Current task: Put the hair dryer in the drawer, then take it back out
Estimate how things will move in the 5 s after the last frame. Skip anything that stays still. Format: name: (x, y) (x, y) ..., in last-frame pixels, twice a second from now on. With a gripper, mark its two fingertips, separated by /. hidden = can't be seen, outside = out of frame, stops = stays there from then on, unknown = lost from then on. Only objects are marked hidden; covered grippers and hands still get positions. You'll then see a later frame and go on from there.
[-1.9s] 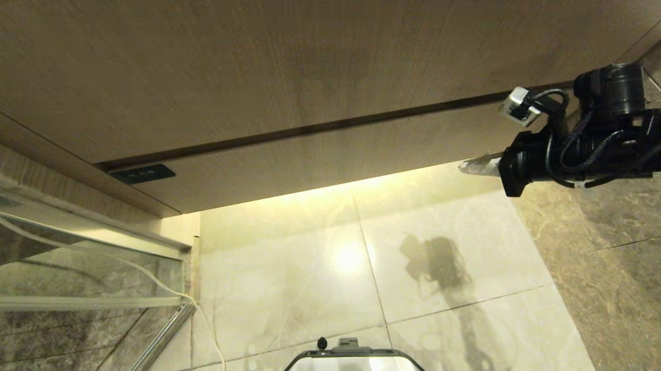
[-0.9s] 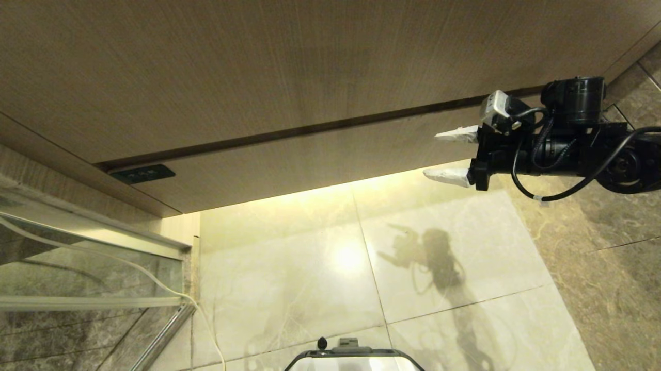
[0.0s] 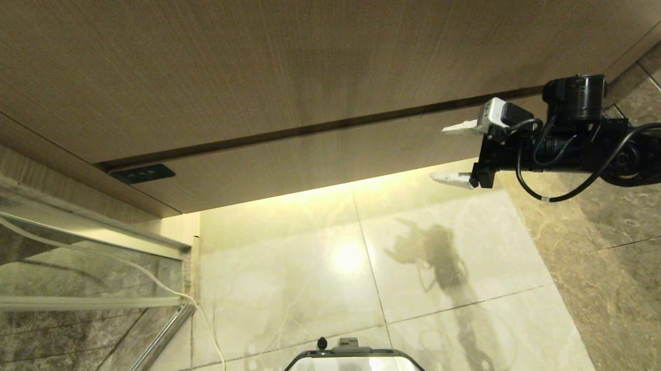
wooden drawer: (348, 153) (348, 153) (348, 153) (348, 153) (348, 153) (348, 153) (348, 153) (349, 155) (349, 161) (352, 175) (355, 189)
robot's right gripper: (429, 178)/(441, 132) (442, 176)/(456, 127) (444, 168)/(454, 114) (430, 160)/(439, 107) (423, 160)/(432, 110) (416, 154)/(426, 106) (417, 167)/(427, 123) (425, 172)/(439, 131) (428, 174)/(444, 133) (436, 189)/(451, 148) (458, 215)/(472, 170)

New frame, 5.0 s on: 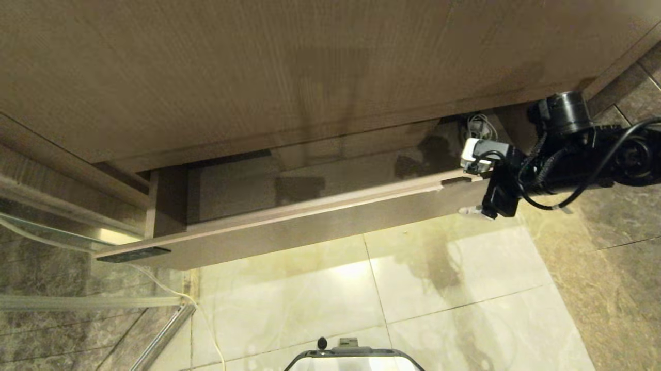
wooden drawer: (355, 189) (361, 210) (370, 241) stops
white hair dryer: (470, 109) (482, 137) (495, 167) (497, 171) (497, 171) (497, 171) (497, 171) (497, 171) (500, 169) (504, 167) (524, 171)
robot's right gripper: (458, 215)/(472, 170) (505, 257)/(534, 215) (545, 201)/(580, 177) (593, 181)/(595, 180) (592, 168)/(594, 167) (550, 167)/(575, 160) (505, 178)/(538, 172) (490, 185)/(524, 179) (494, 185)/(515, 181) (503, 178)/(520, 175) (520, 175)/(539, 172)

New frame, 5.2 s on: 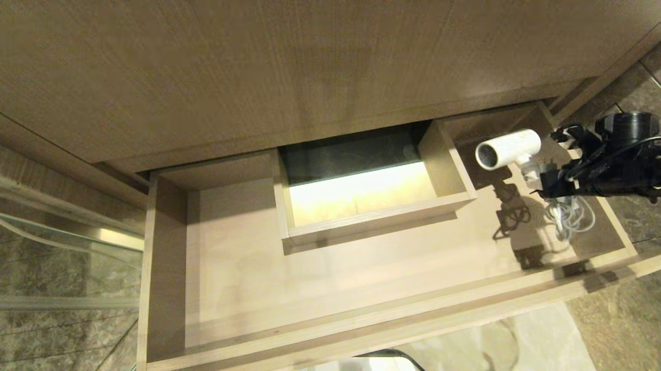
wooden drawer: (371, 245) (371, 245) (371, 245) (388, 248) (408, 250) (458, 265) (458, 266) (417, 258) (371, 248) (372, 252) (368, 259)
white hair dryer: (532, 173) (574, 189) (615, 155) (639, 142) (660, 129) (660, 129) (660, 132) (660, 138) (660, 144) (660, 144) (660, 137)
robot's right gripper: (530, 185)/(550, 181) (571, 210)/(595, 204) (623, 181)/(654, 173) outside outside outside outside outside outside outside outside

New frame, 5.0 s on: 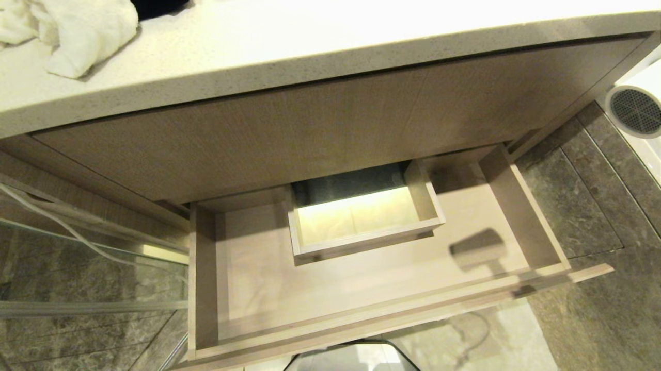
wooden drawer: (368, 259) (367, 265) (369, 272) (370, 283) (372, 310) (374, 332) (375, 336) (375, 336) (375, 336) (374, 333) (374, 328)
white hair dryer: (660, 137) (660, 135) (660, 136) (660, 136) (660, 133) (660, 107) (633, 87) (612, 79) (603, 78) (601, 75) (598, 69)
robot's right gripper: outside outside outside outside outside outside outside (620, 104)/(648, 93) (608, 95)/outside (655, 116)/outside outside

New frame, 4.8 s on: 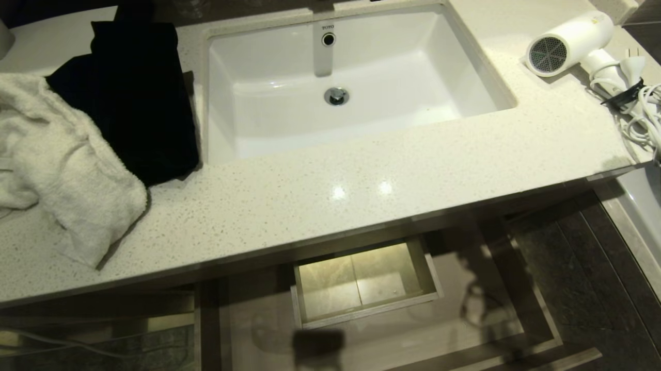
wooden drawer: (374, 329) (375, 327) (374, 321) (373, 313) (371, 303) (369, 283) (367, 266) stops
white hair dryer: (598, 70) (597, 68) (596, 57) (595, 44) (592, 30) (581, 14) (571, 0) (571, 0) (572, 0) (579, 0) hidden

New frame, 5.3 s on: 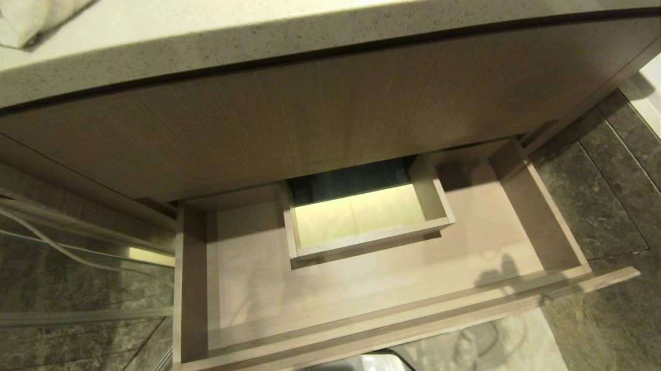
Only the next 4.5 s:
wooden drawer: (372, 260) (378, 258) (429, 268) (464, 275) (447, 267) (393, 252) (380, 253) (378, 254) (378, 254) (372, 234)
robot's right gripper: outside outside outside outside outside outside outside outside (650, 318)/(651, 317) (619, 259)/(620, 258)

